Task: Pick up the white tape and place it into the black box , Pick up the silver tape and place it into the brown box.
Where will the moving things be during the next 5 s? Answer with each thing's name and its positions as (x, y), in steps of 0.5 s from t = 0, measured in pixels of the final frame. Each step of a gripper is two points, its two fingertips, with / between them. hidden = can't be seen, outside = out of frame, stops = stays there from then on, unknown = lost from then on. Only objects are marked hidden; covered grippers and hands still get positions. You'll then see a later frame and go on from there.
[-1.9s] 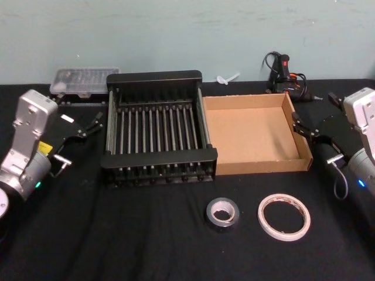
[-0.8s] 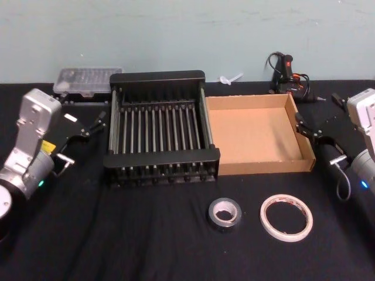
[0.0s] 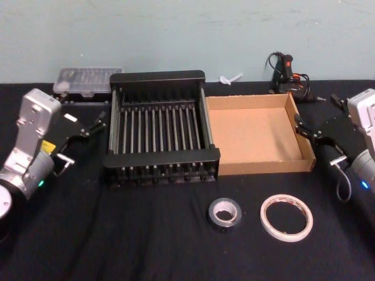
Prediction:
robot's right gripper: (297, 114)/(331, 97) (291, 126)/(324, 108) (285, 152)/(317, 136) (284, 183)/(315, 167) (288, 205)/(318, 189) (290, 211)/(320, 195) (289, 211)/(320, 196) (289, 212)/(319, 196) (292, 210)/(315, 198) (299, 206)/(309, 202) (303, 205)/(307, 204)

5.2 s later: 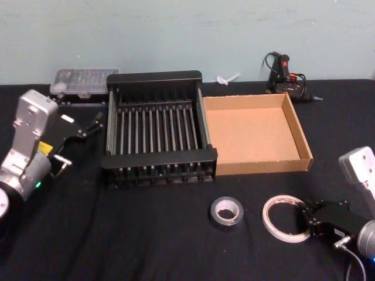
white tape roll: (288, 219) (285, 211) (285, 194) (281, 159) (257, 121) (219, 98) (181, 91) (172, 104) (173, 111) (174, 129) (174, 129)
robot's right gripper: (303, 205)/(307, 204) (300, 196)/(303, 194) (301, 178)/(305, 176) (298, 145)/(302, 143) (273, 102)/(276, 100) (228, 76)/(231, 74) (192, 75)/(195, 73) (183, 89)/(186, 86) (181, 89)/(187, 84) (175, 93)/(192, 79) (171, 96)/(197, 76)

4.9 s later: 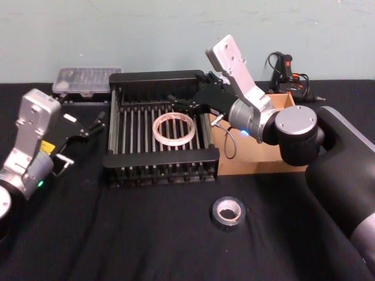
robot's right gripper: (171, 96)/(197, 76) (180, 94)/(206, 74) (214, 94)/(243, 75) (240, 133)/(269, 113) (240, 181)/(267, 161) (233, 200)/(259, 179) (227, 206)/(252, 184) (225, 208)/(250, 186) (229, 204)/(246, 189) (236, 199)/(241, 194) (236, 198)/(240, 194)

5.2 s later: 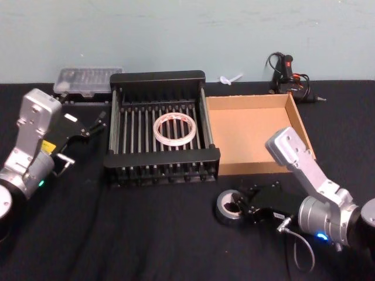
silver tape roll: (232, 207) (239, 176) (247, 144) (251, 118) (245, 115) (241, 118) (241, 125) stops
robot's right gripper: (235, 195)/(239, 191) (247, 166)/(251, 162) (266, 125)/(272, 122) (256, 105)/(261, 103) (249, 105)/(254, 103) (246, 105)/(256, 102) (239, 108)/(262, 99) (237, 109)/(265, 98) (242, 103)/(272, 92) (256, 102)/(288, 88) (258, 110)/(291, 97)

